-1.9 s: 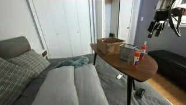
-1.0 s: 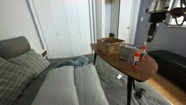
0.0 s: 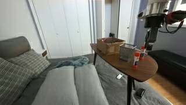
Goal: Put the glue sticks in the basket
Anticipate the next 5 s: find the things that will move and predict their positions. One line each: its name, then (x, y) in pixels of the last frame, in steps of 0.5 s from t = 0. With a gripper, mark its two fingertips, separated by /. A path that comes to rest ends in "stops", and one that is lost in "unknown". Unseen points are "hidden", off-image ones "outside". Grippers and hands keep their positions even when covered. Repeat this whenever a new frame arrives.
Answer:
orange and white glue stick: (136, 60) (136, 60) (136, 60) (136, 60) (136, 59) (136, 58) (136, 57) (139, 42) (133, 39) (127, 39) (126, 45)
gripper: (147, 48)/(149, 50) (140, 49)/(142, 51) (137, 50)/(137, 53) (137, 51)/(137, 54) (137, 50)/(137, 54) (137, 53)/(137, 56) (137, 51)/(137, 53) (141, 36)/(141, 38) (136, 28)/(137, 29) (128, 34)/(128, 35) (127, 40)/(127, 41)

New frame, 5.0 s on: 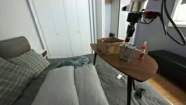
orange and white glue stick: (126, 45) (129, 52) (126, 55) stops
orange and white glue stick: (143, 52) (143, 52) (143, 52) (143, 52) (143, 52) (143, 52) (143, 53) (145, 53) (144, 49) (142, 39) (139, 31)
gripper: (127, 40)/(127, 41) (128, 38)/(128, 41) (137, 29)/(138, 33) (141, 34)/(144, 38) (143, 43)/(148, 47) (144, 47)/(149, 51) (144, 49)/(147, 52) (144, 50)/(145, 52) (143, 48)/(144, 50) (142, 33)/(144, 34) (137, 28)/(139, 29)

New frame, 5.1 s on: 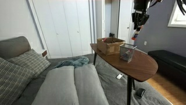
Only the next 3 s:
orange and white glue stick: (137, 33) (134, 39) (131, 44) (130, 48) (128, 53) stops
gripper: (136, 29)/(138, 31) (132, 36)/(134, 37) (130, 40)/(132, 41) (129, 42)/(131, 43) (126, 38)/(133, 41) (133, 30)/(139, 32) (138, 26)/(139, 27)

